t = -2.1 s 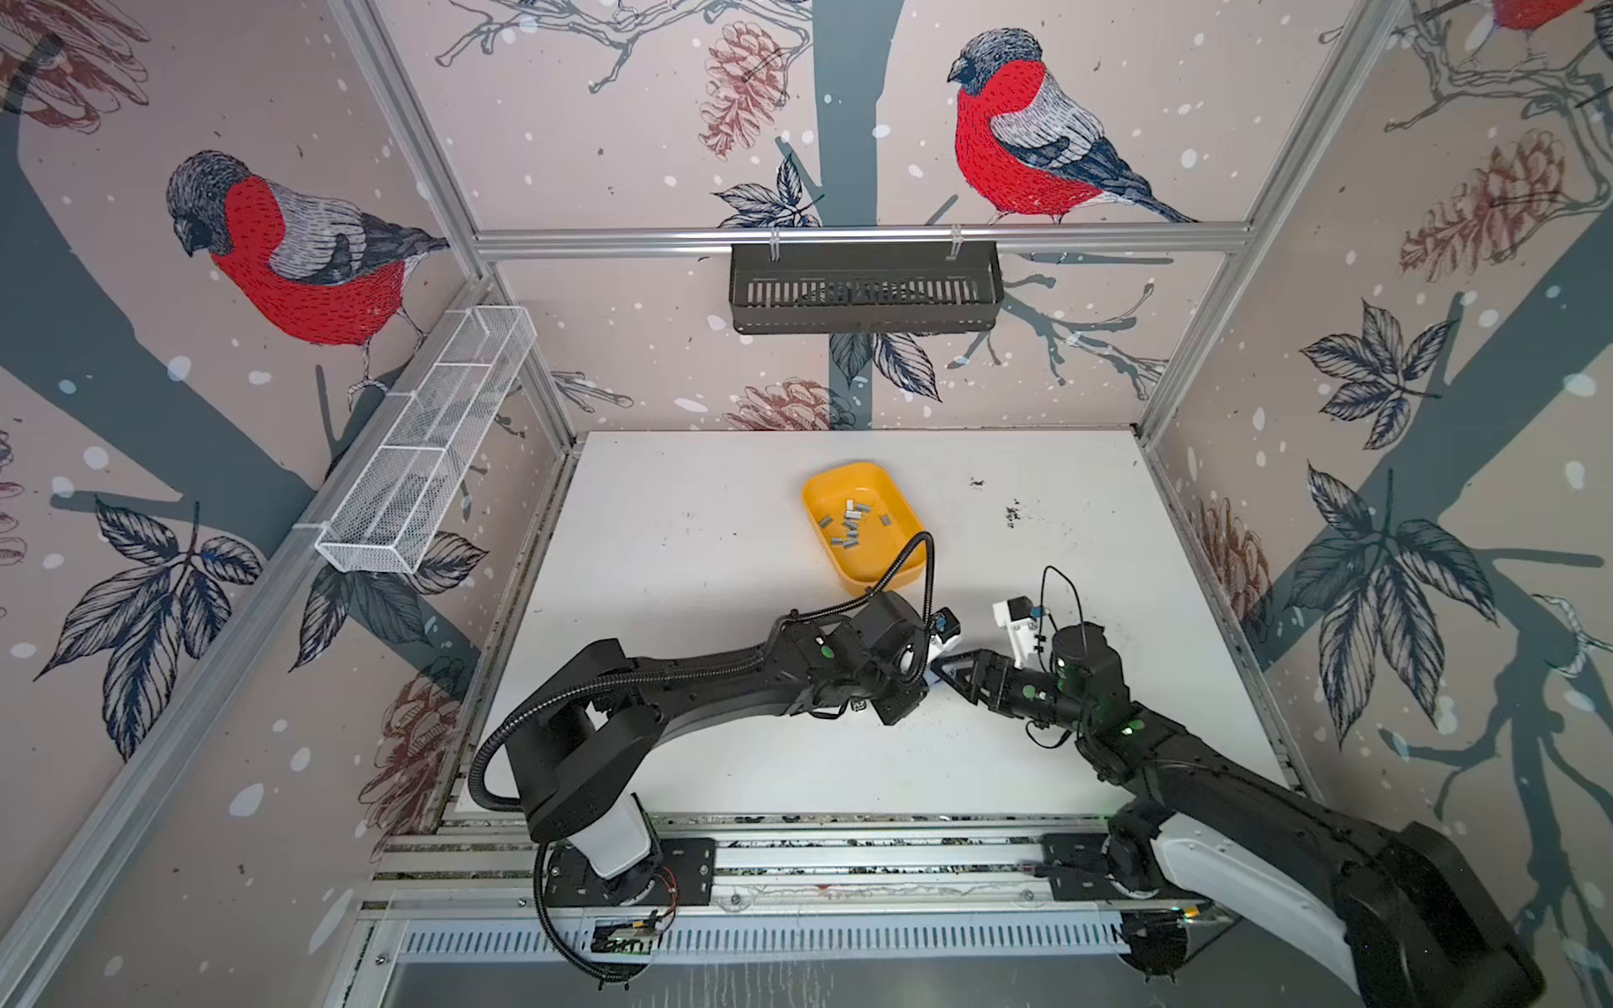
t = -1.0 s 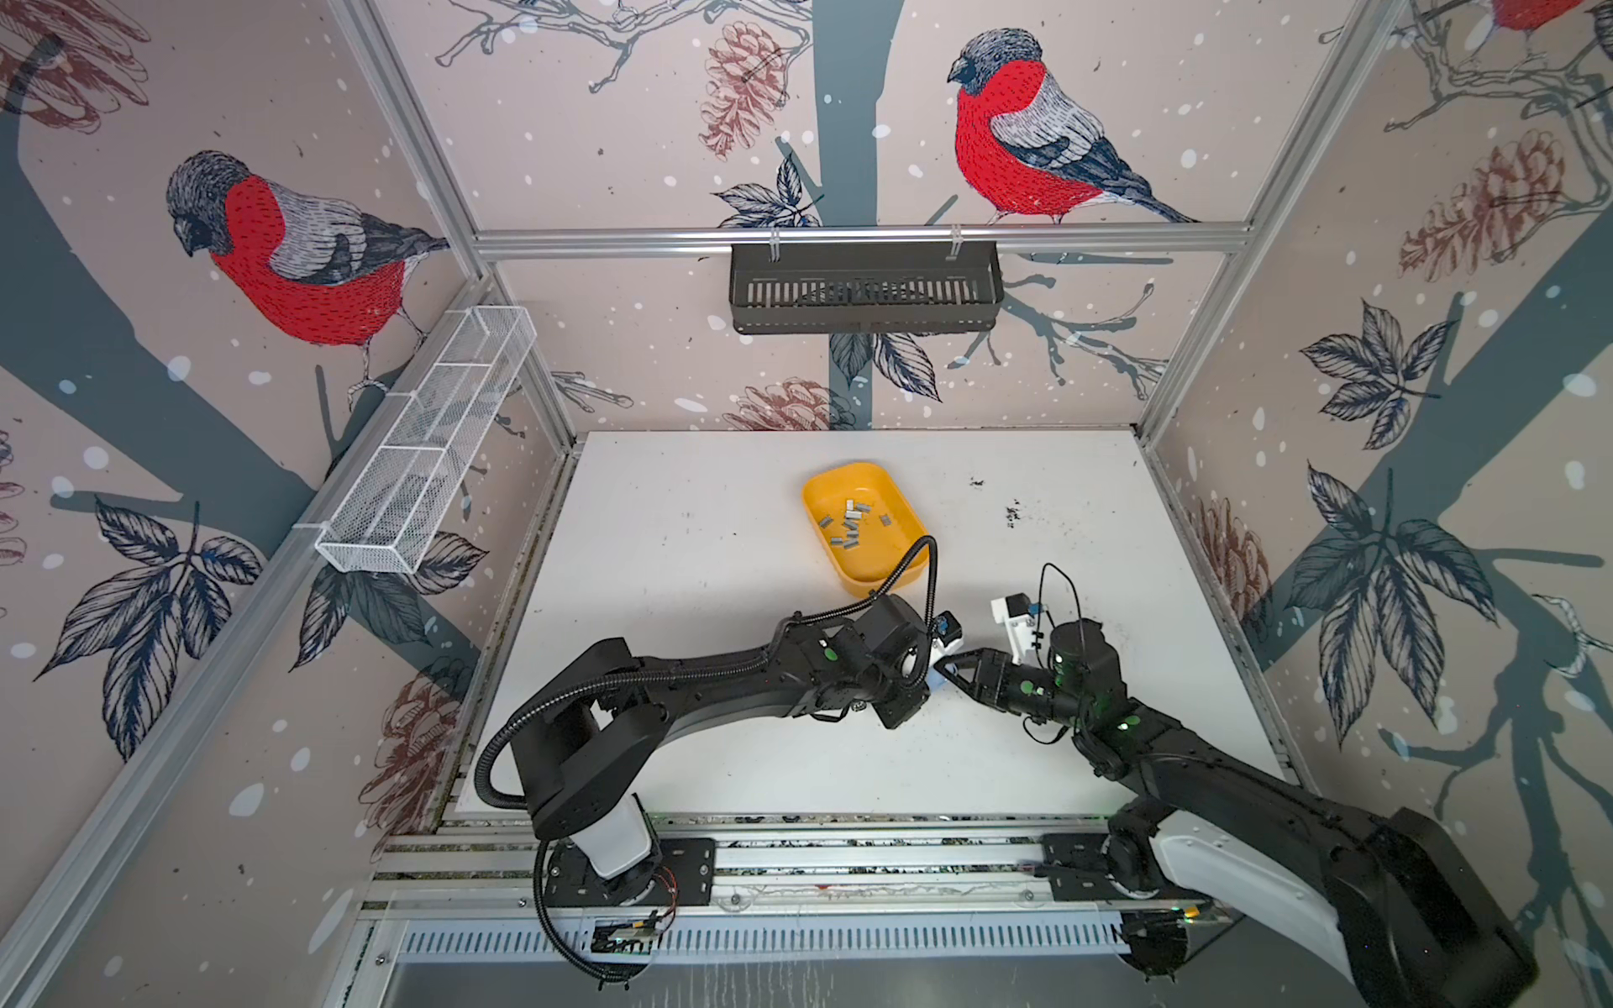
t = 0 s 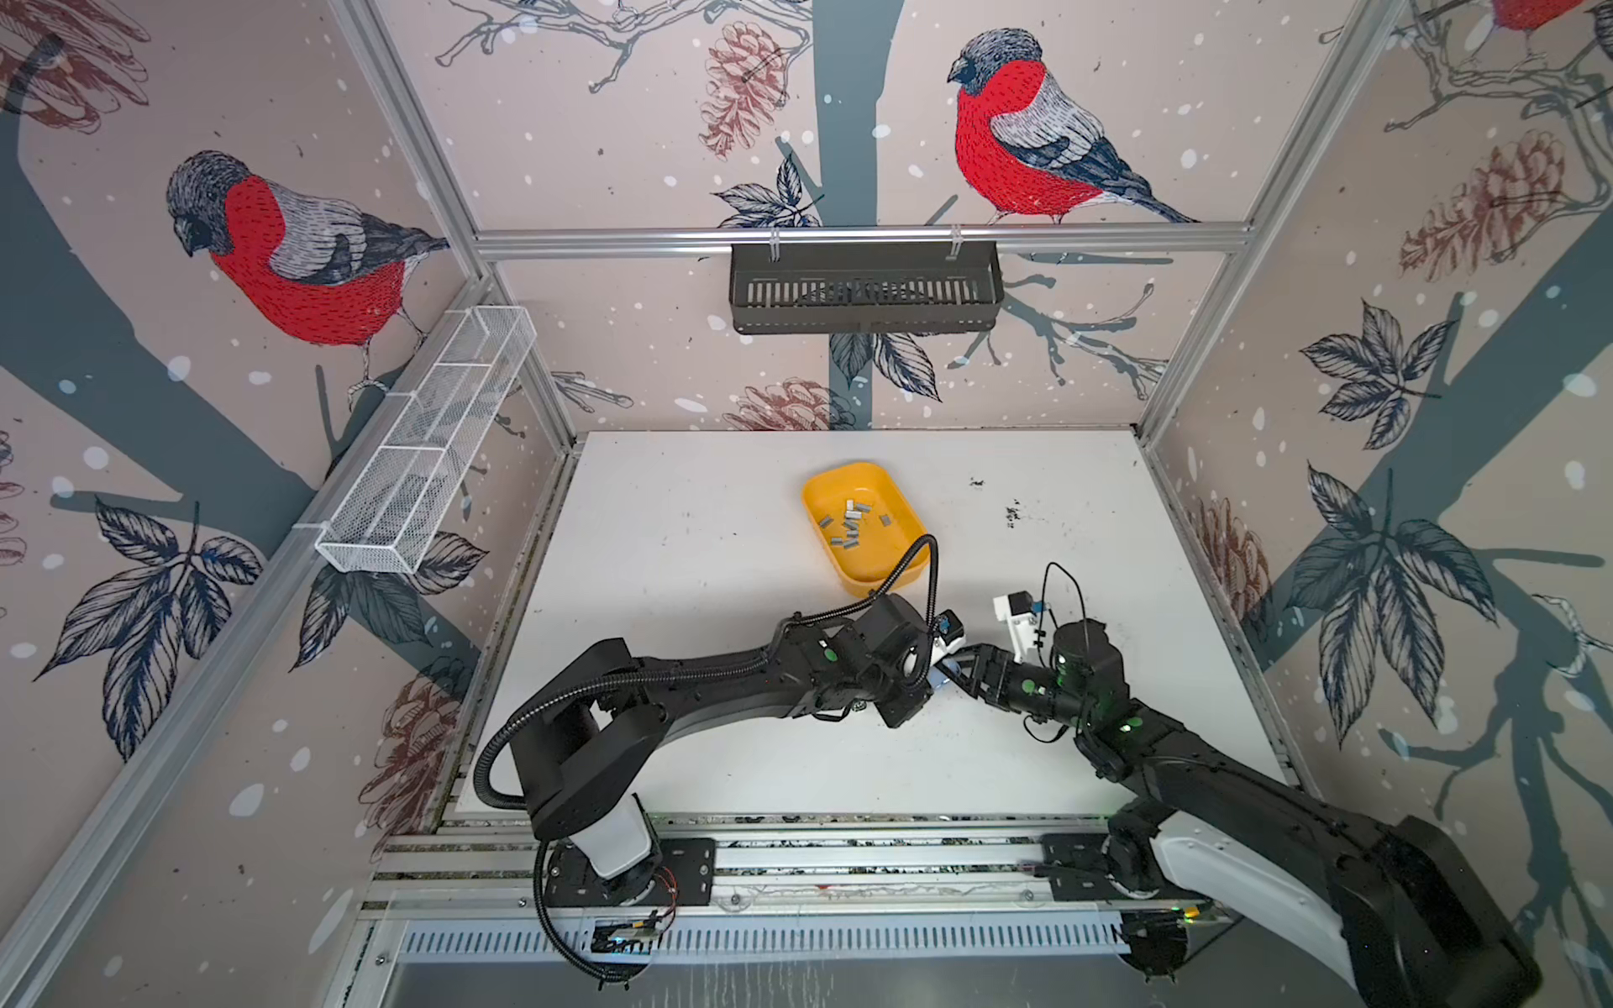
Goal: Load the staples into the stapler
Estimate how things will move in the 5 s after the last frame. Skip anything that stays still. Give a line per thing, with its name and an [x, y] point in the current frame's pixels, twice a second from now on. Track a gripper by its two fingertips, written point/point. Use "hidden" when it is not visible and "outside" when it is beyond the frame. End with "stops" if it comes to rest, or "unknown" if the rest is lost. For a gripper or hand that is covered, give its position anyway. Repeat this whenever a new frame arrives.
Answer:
robot's left gripper: [921, 681]/[929, 694] [920, 676]/[928, 689] [924, 657]/[930, 670] [919, 652]/[928, 671] [908, 637]/[924, 667] [837, 661]/[864, 679] [784, 663]/[810, 664] [782, 663]/[810, 662] [781, 660]/[829, 663] [788, 668]/[833, 669] [792, 682]/[834, 675]
robot's right gripper: [933, 659]/[950, 668] [962, 648]/[989, 656] [983, 654]/[1015, 665] [987, 655]/[1019, 666] [978, 664]/[1009, 671] [912, 697]/[941, 690] [849, 702]/[874, 691] [849, 703]/[871, 693] [861, 699]/[879, 691] [870, 684]/[885, 678] [877, 671]/[885, 670]

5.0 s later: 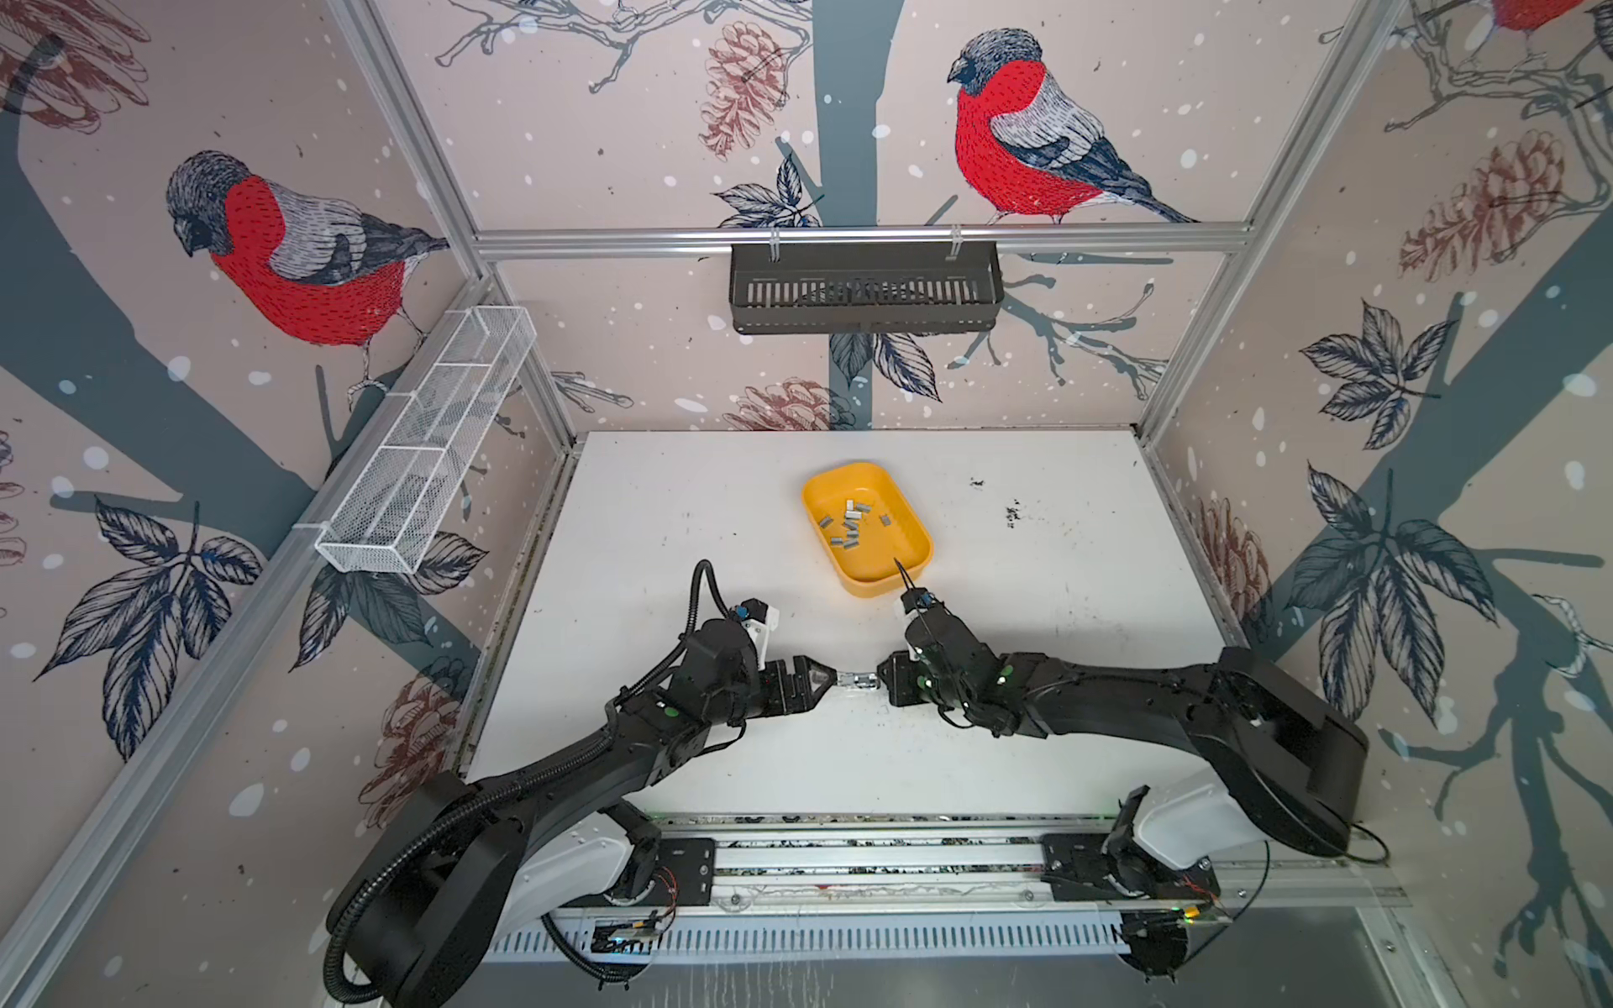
robot's left gripper: [792, 682]/[834, 675] [794, 683]/[835, 677] [798, 683]/[838, 677] [807, 682]/[843, 678] [807, 694]/[836, 686] [811, 694]/[828, 686] [817, 681]/[826, 677] [823, 680]/[833, 676] [830, 674]/[841, 671] stops

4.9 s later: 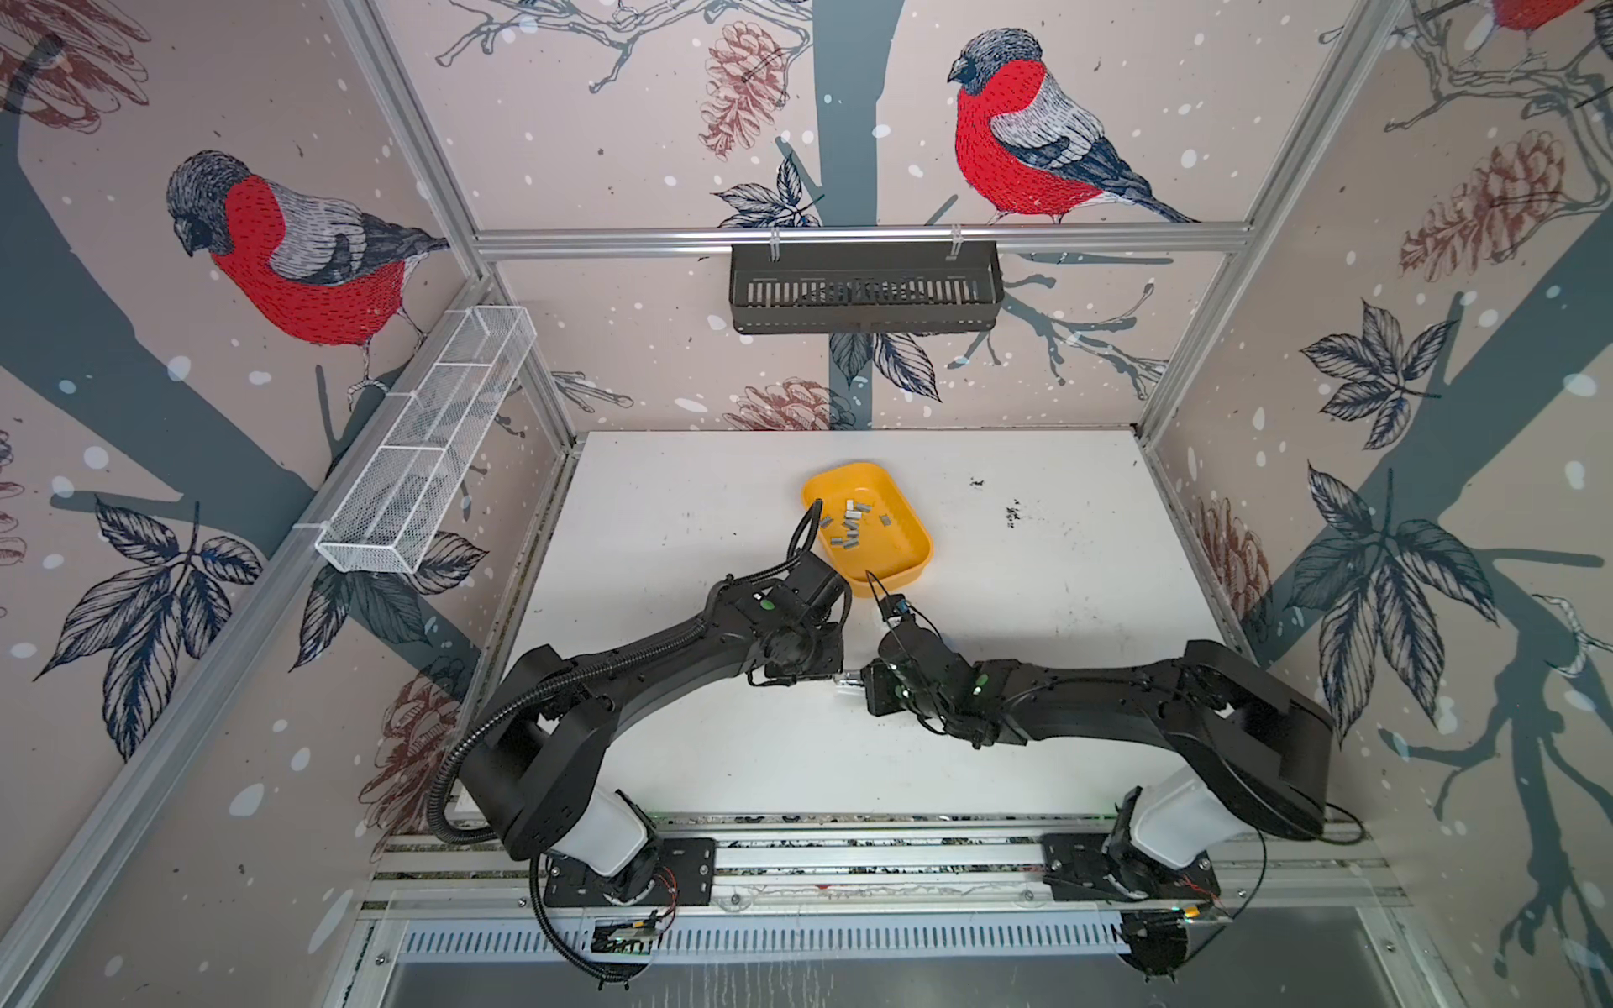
white mini stapler: [839, 675] [834, 670] [819, 668] [801, 658] hidden hidden hidden [781, 655] stops
robot's left gripper: [821, 666]/[833, 665] [818, 657]/[830, 656] [803, 652]/[815, 653] [780, 643]/[793, 646] [764, 642]/[774, 648] [774, 638]/[786, 648] [781, 635]/[812, 654] [777, 643]/[812, 650] [737, 651]/[768, 642] [766, 644]/[791, 630] [776, 658]/[803, 644]
robot's right gripper: [860, 675]/[865, 674] [857, 675]/[862, 674] [879, 667]/[885, 667] [895, 668]/[901, 667] [900, 670]/[906, 669] stops

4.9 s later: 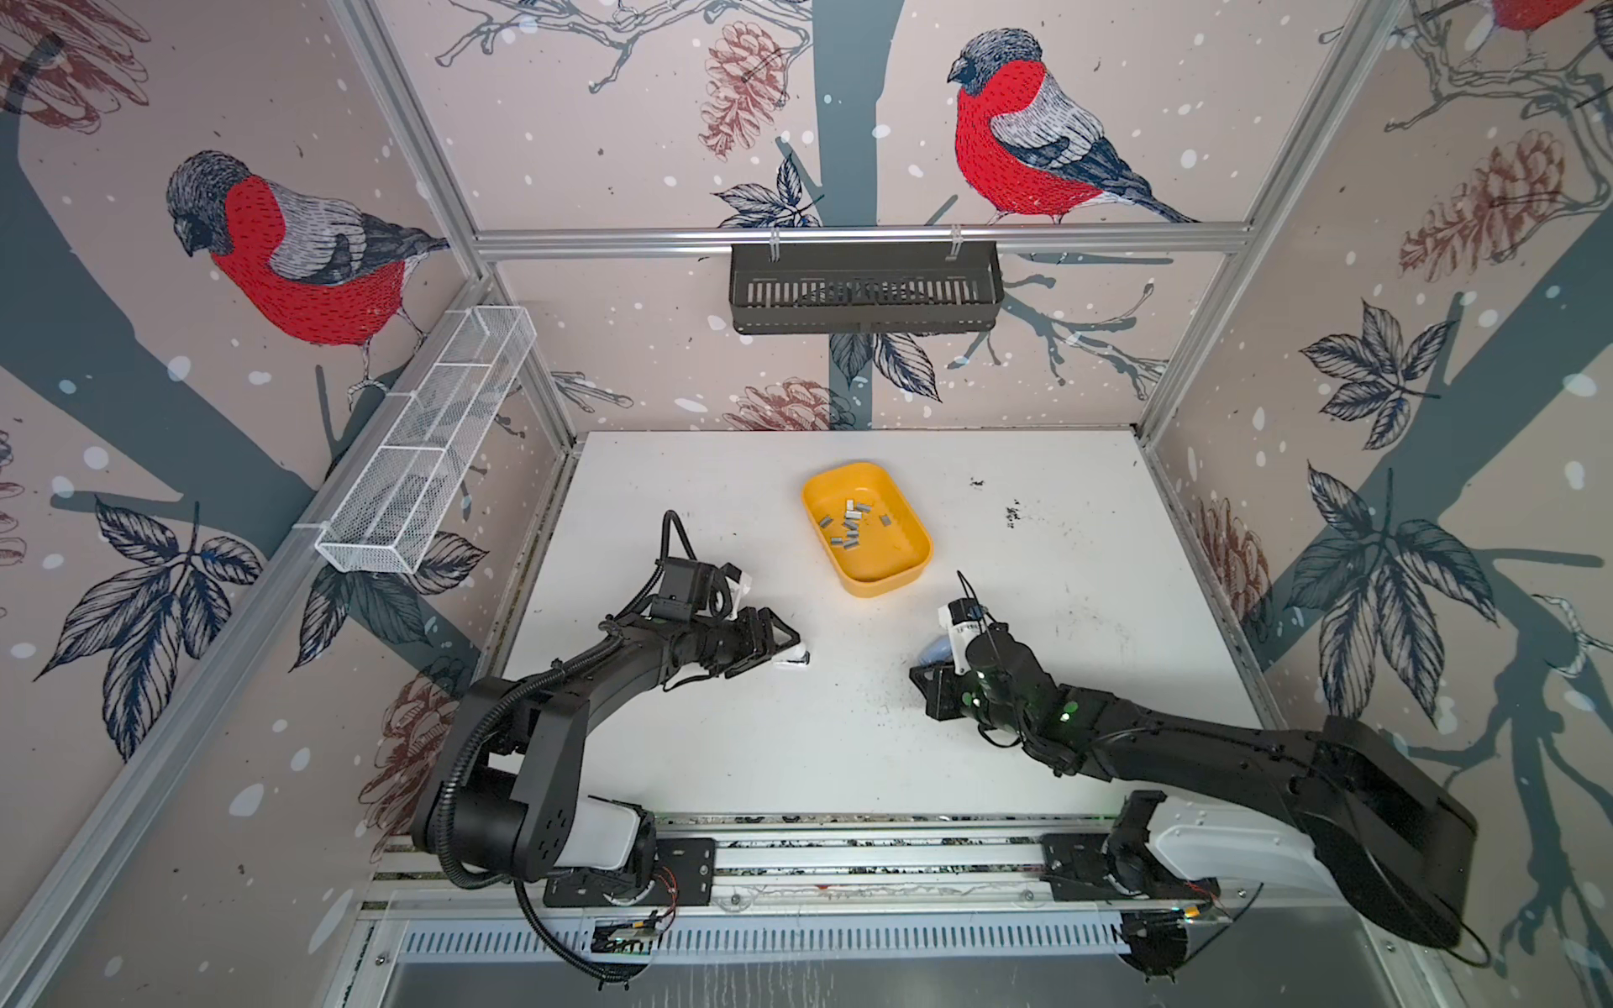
robot's left gripper: [771, 654]/[798, 639] [778, 645]/[813, 642] [777, 624]/[821, 644] [789, 642]/[831, 672] [785, 642]/[823, 668] [794, 658]/[833, 681] [791, 674]/[825, 690] [796, 686]/[816, 696] [795, 681]/[810, 688] [796, 680]/[813, 689] [817, 658]/[829, 665]

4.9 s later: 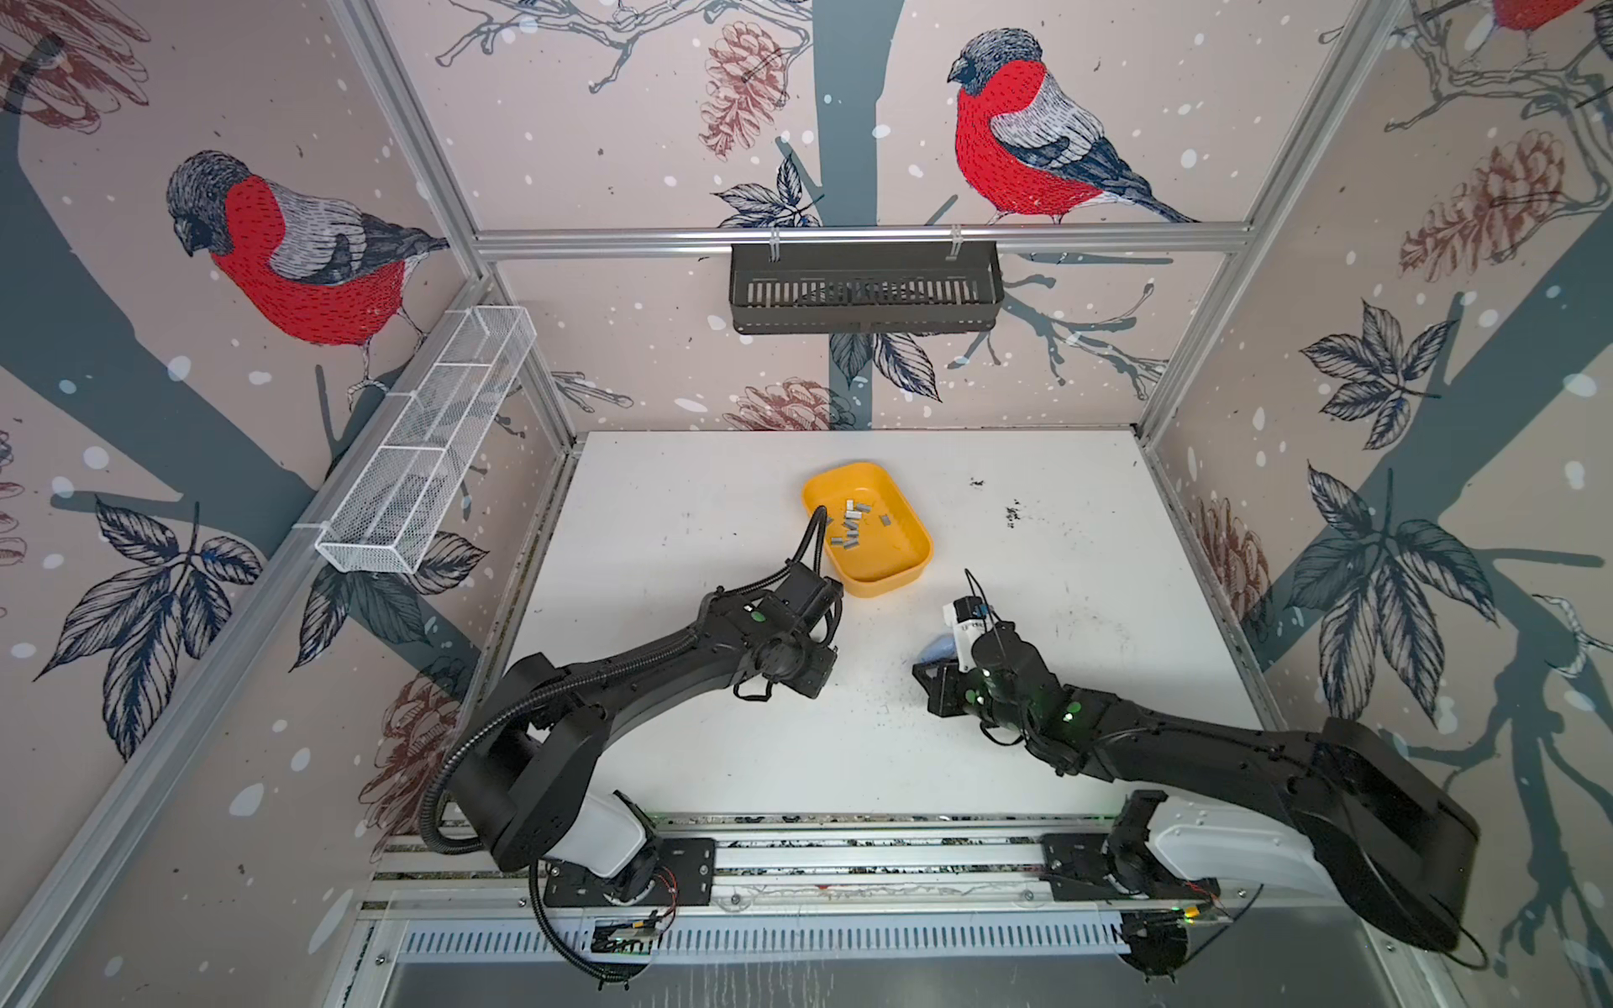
robot's left gripper: [808, 667]/[820, 673] [847, 643]/[856, 653] [859, 645]/[867, 656] [870, 655]/[878, 668] [878, 657]/[886, 669] [880, 665]/[888, 677] [879, 666]/[887, 679] [879, 667]/[888, 679] [877, 672]/[885, 684] [873, 678]/[881, 691] [861, 671]/[867, 684]
robot's right gripper: [913, 670]/[916, 670] [922, 650]/[929, 653] [901, 641]/[916, 650] [896, 639]/[911, 649] [892, 639]/[908, 651] [894, 644]/[906, 652] [896, 646]/[905, 651] [896, 646]/[906, 652] [905, 642]/[921, 650] [948, 656]/[986, 658] [958, 679]/[1000, 677]

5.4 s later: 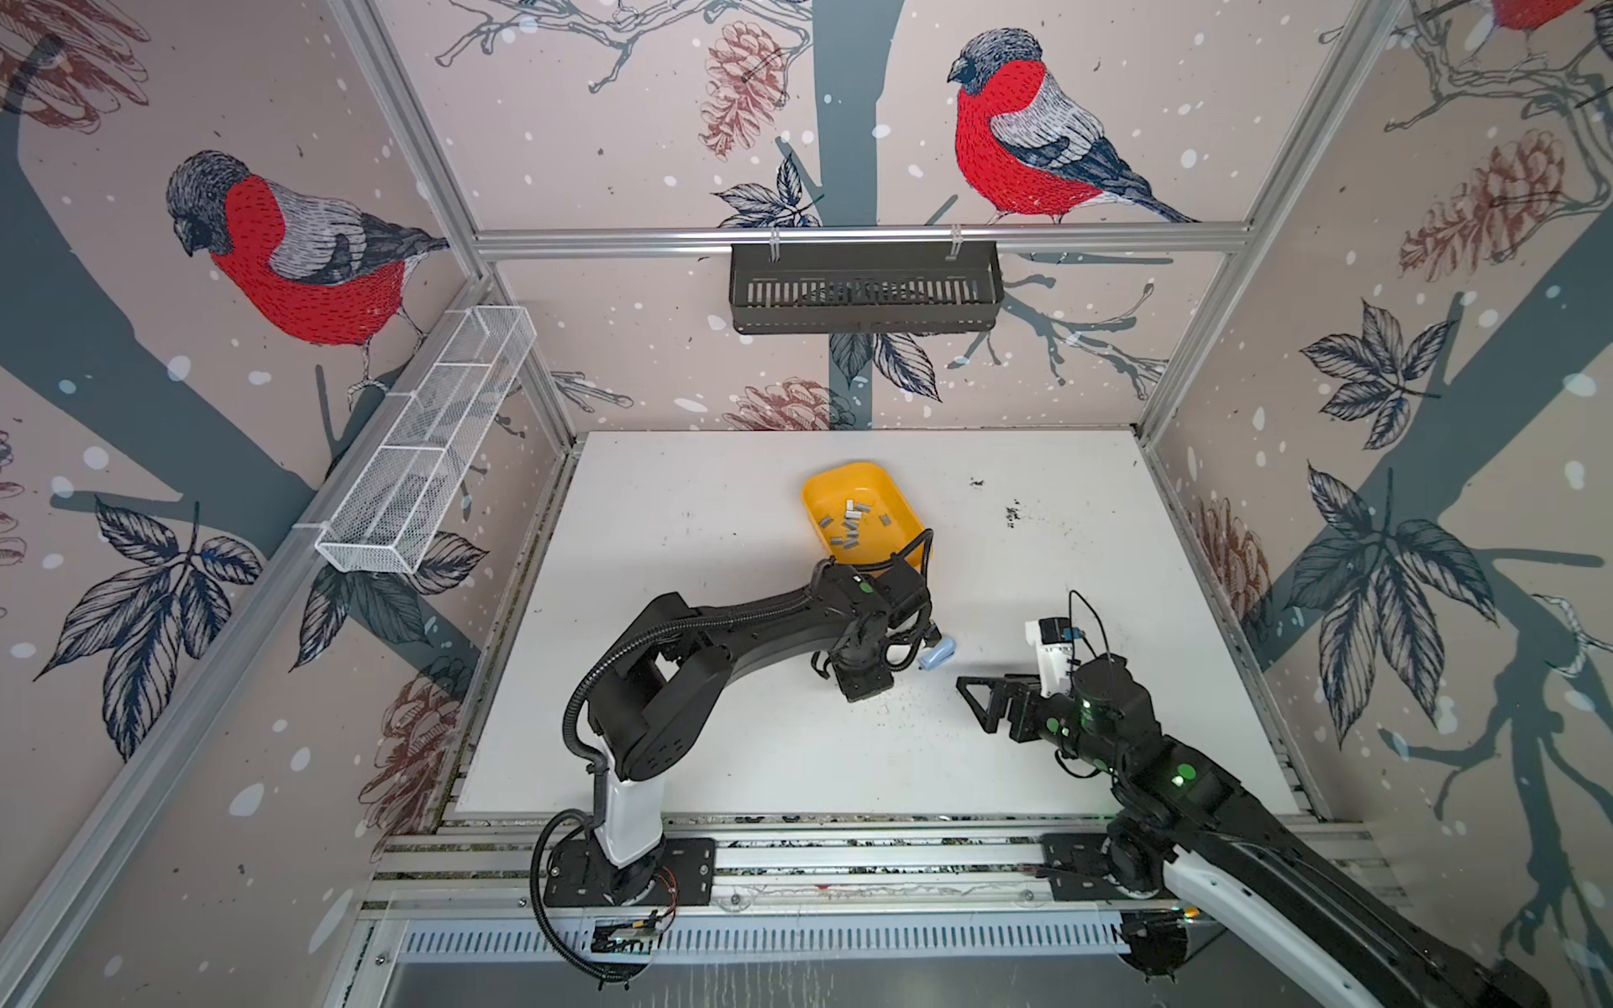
robot's left gripper: [859, 676]/[864, 690] [857, 680]/[863, 698] [844, 655]/[867, 714] [816, 602]/[860, 652] [687, 568]/[753, 578] [619, 600]/[685, 593] [628, 580]/[691, 578] [627, 564]/[688, 561] stops
robot's right gripper: [959, 682]/[1002, 680] [959, 679]/[1002, 677] [961, 670]/[1004, 668] [968, 638]/[1015, 640] [982, 591]/[1039, 593] [997, 570]/[1061, 574] [1040, 556]/[1106, 565] [1065, 562]/[1131, 573] [1067, 564]/[1133, 574] [1056, 567]/[1120, 572] [1065, 556]/[1129, 566]

